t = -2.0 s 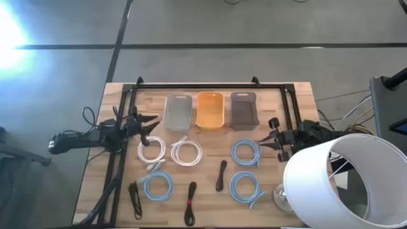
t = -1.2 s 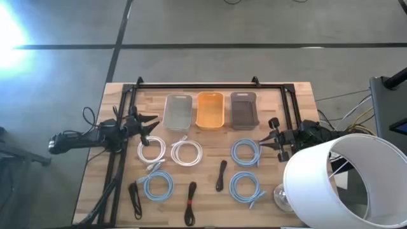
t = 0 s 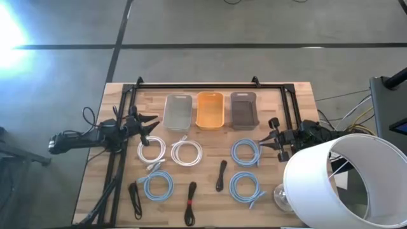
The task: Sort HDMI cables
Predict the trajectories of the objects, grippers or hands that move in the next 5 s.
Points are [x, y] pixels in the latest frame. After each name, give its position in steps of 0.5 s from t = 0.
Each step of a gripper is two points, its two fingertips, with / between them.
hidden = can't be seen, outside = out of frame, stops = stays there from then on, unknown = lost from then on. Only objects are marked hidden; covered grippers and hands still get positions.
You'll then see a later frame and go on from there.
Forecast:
robot's left gripper: [158, 118]/[160, 122] [158, 118]/[160, 122] [158, 118]/[160, 122] [158, 118]/[160, 122] [158, 118]/[160, 122] [158, 118]/[160, 122] [157, 116]/[159, 121] [158, 117]/[160, 122] [157, 119]/[159, 127] [155, 131]/[158, 137] [150, 136]/[154, 142]
robot's right gripper: [259, 144]/[259, 142] [259, 144]/[259, 142] [259, 144]/[259, 142] [259, 144]/[259, 142] [259, 144]/[259, 142] [259, 144]/[259, 142] [265, 140]/[265, 137] [270, 130]/[270, 127] [263, 119]/[264, 113] [236, 123]/[237, 116] [223, 124]/[224, 118]

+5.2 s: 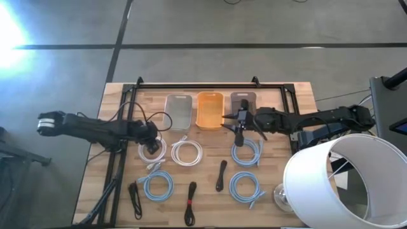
white coiled cable: [152, 151] [163, 147] [177, 126] [178, 111] [175, 111] stops
white coiled cable: [186, 152] [205, 146] [205, 146] [205, 146] [205, 146] [205, 146] [205, 146] [208, 145] [212, 143] stops
blue coiled cable: [158, 185] [164, 190] stops
robot's left gripper: [151, 137]/[155, 142] [158, 134]/[158, 134] [165, 109]/[166, 110] [165, 100]/[166, 100] [162, 98]/[165, 101] [162, 95]/[166, 100] [171, 105]/[175, 110] [172, 106]/[176, 112] [172, 106]/[176, 112] stops
robot's right gripper: [221, 124]/[222, 118] [220, 124]/[222, 118] [221, 124]/[222, 119] [221, 124]/[222, 119] [221, 124]/[222, 119] [220, 128]/[221, 122] [214, 140]/[215, 134] [209, 145]/[212, 140] [213, 145]/[216, 140] [212, 159]/[214, 153] [214, 160]/[214, 157]

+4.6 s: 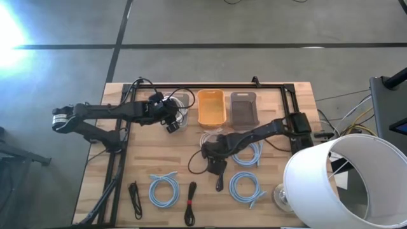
white coiled cable: [214, 144] [214, 146] [207, 148] [204, 149] [203, 149] [203, 150] [198, 153] [177, 106] [173, 106] stops
robot's left gripper: [172, 107]/[176, 113] [176, 114]/[178, 120] [194, 144]/[191, 151] [198, 149]/[195, 156] [199, 151]/[196, 155] [196, 153]/[195, 154] [192, 155]/[192, 156] [173, 116]/[173, 117] [169, 114]/[169, 115] [169, 112]/[167, 114] [171, 109]/[169, 114]
robot's right gripper: [213, 160]/[215, 154] [214, 161]/[214, 160] [209, 161]/[209, 160] [206, 162]/[206, 161] [205, 162]/[205, 160] [206, 160]/[206, 155] [216, 153]/[216, 147] [220, 154]/[220, 148] [216, 155]/[217, 149] [217, 155]/[216, 149] [212, 155]/[212, 149]

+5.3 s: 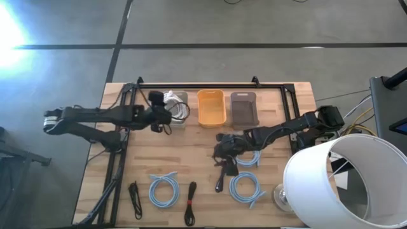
small black cable bundle: [222, 177] [222, 177] [218, 170] [213, 163] [211, 127] [212, 102] [211, 105] [211, 111] stops
robot's left gripper: [166, 103]/[166, 109] [165, 103]/[165, 109] [165, 103]/[165, 109] [166, 106]/[166, 112] [167, 108]/[168, 114] [167, 108]/[168, 114] [167, 108]/[168, 114] [165, 111]/[166, 117] [166, 113]/[166, 119] [172, 129]/[171, 135] [172, 130]/[172, 136]
robot's right gripper: [215, 166]/[213, 159] [222, 176]/[218, 169] [223, 177]/[219, 171] [214, 172]/[213, 171] [214, 121]/[213, 120] [216, 101]/[217, 99] [212, 108]/[214, 107] [210, 111]/[212, 108] [204, 114]/[206, 109] [198, 154]/[195, 148] [195, 186]/[190, 181]

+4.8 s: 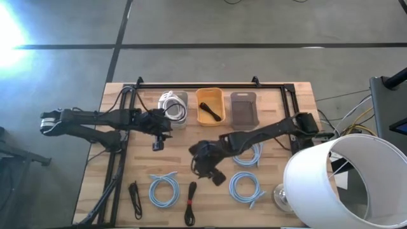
black cable with red tie: [190, 204] [190, 204] [190, 204] [190, 203] [188, 198] [194, 167] [202, 118] [208, 103] [211, 102] [211, 105] [211, 106]
robot's left gripper: [172, 130]/[172, 136] [172, 130]/[172, 136] [172, 129]/[172, 135] [173, 129]/[173, 135] [173, 129]/[173, 135] [173, 129]/[173, 135] [173, 129]/[173, 135] [171, 131]/[172, 137] [171, 132]/[171, 138] [171, 133]/[171, 138] [167, 152]/[166, 157]
robot's right gripper: [198, 179]/[194, 173] [192, 192]/[187, 187] [190, 193]/[184, 189] [194, 189]/[188, 186] [193, 186]/[192, 185] [206, 157]/[206, 157] [214, 113]/[214, 112] [220, 104]/[220, 103] [220, 108]/[221, 107] [216, 108]/[218, 105] [209, 120]/[211, 116]

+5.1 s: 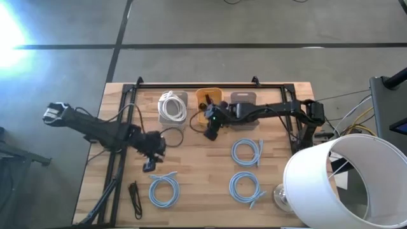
thin black cable bundle: [135, 200] [135, 200] [135, 200] [135, 204] [135, 195] [142, 170] [158, 151] [166, 141] stops
robot's left gripper: [164, 155]/[163, 161] [141, 180]/[144, 183] [134, 189]/[138, 191] [138, 193]/[140, 194] [145, 186]/[145, 186] [150, 166]/[150, 166] [164, 139]/[164, 140] [171, 134]/[171, 135] [172, 131]/[173, 131] stops
robot's right gripper: [208, 124]/[210, 120] [206, 130]/[208, 125] [200, 126]/[201, 121] [197, 125]/[198, 120] [195, 126]/[197, 121] [189, 131]/[190, 125] [180, 140]/[182, 134] [171, 139]/[172, 133] [170, 141]/[170, 134] [169, 138]/[169, 137] [171, 138]/[171, 138]

